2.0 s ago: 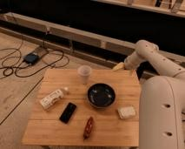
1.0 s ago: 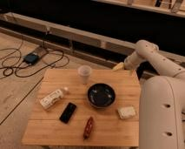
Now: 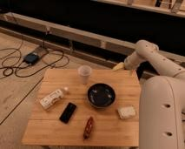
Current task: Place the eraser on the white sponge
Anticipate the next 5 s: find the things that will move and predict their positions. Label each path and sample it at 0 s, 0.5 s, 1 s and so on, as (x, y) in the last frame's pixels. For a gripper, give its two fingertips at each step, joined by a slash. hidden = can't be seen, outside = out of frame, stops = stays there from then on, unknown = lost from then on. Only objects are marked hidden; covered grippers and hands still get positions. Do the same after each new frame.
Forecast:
robot's right gripper: (114, 73)/(128, 76) (114, 73)/(128, 76) (114, 73)/(130, 74) (107, 84)/(124, 82) (88, 99)/(107, 95) (75, 103)/(94, 97) (75, 103)/(94, 97) (72, 104)/(91, 98) (64, 107)/(84, 102) (59, 111)/(79, 105) (58, 111)/(78, 106)

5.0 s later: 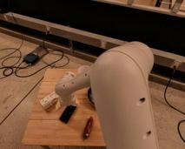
black rectangular eraser: (68, 113) (68, 113) (68, 113) (69, 113) (72, 111) (76, 104) (80, 97) (95, 95) (111, 98) (124, 107) (126, 109)
robot's right gripper: (58, 111)/(78, 106) (59, 113)/(78, 108) (59, 115)/(78, 110) (61, 115)/(76, 112) (67, 113)/(72, 112) (67, 110)/(72, 109) (75, 99)/(80, 98) (92, 95)/(97, 94) (109, 99)/(114, 99) (122, 107)/(127, 107) (122, 107)/(128, 108)

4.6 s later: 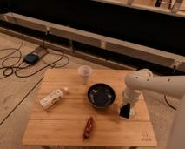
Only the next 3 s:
robot's right gripper: (123, 107)/(128, 108) (122, 108)/(128, 108) (124, 109)/(129, 109) (121, 110)/(135, 110) (119, 110)/(138, 111) (119, 109)/(139, 109) (120, 104)/(140, 104)

